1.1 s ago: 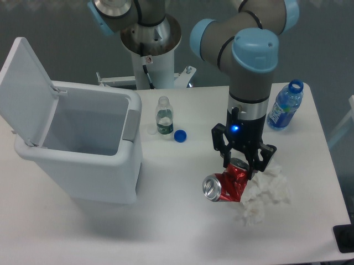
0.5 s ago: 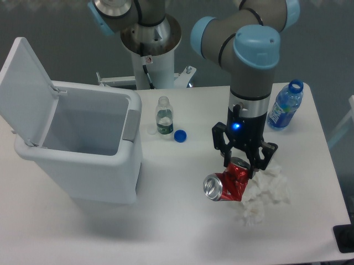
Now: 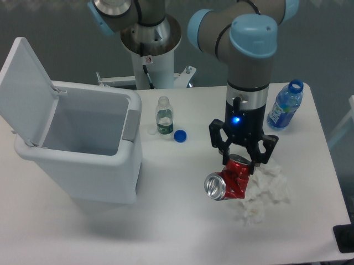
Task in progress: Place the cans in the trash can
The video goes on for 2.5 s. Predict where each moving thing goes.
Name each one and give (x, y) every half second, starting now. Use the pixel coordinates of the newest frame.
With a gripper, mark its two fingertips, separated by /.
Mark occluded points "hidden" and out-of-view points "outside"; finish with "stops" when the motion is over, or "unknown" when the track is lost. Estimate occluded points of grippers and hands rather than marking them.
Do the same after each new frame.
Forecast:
crushed red can: (228, 180) (203, 166) (177, 151) (154, 138) (134, 127) (114, 115)
gripper: (252, 170)/(228, 162) (239, 162)/(213, 158) (204, 148)/(177, 144) (171, 123)/(144, 117) (138, 107)/(111, 99) (121, 107)/(96, 97)

